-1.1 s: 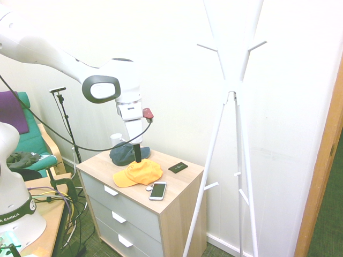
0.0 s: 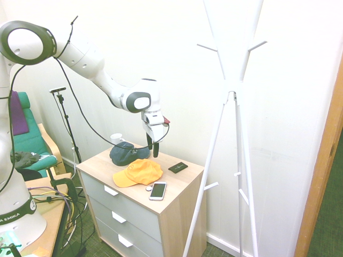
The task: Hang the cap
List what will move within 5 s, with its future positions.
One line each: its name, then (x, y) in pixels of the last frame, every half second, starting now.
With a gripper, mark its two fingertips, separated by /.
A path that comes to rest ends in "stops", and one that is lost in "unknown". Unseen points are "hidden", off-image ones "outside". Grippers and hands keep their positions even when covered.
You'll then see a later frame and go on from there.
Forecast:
yellow baseball cap: (138, 173) (138, 173) (138, 173) (138, 173) (139, 173) (141, 173) (145, 173) (163, 162) (173, 148) (168, 122) (165, 100)
gripper: (155, 155)/(150, 148) (154, 160)/(149, 154) (152, 165)/(147, 159) (152, 166)/(147, 160) (151, 167)/(148, 162) (152, 165)/(151, 164) (155, 165)/(155, 164) (162, 148)/(162, 147) (171, 132)/(171, 132) (166, 109)/(166, 109) (161, 85)/(161, 86)

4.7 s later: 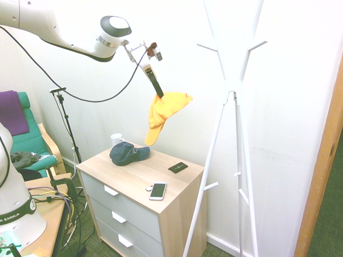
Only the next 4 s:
yellow baseball cap: (166, 112) (165, 92) (167, 75) (180, 71) (192, 67) (196, 71) (198, 78) (201, 84) (201, 86)
gripper: (163, 98)/(163, 98) (160, 76)/(160, 77) (161, 55)/(161, 57) (171, 32)/(171, 33) (190, 40)/(190, 42) (189, 63)/(189, 64) (187, 70)/(187, 71) (185, 69)/(185, 72) (181, 70)/(182, 77)

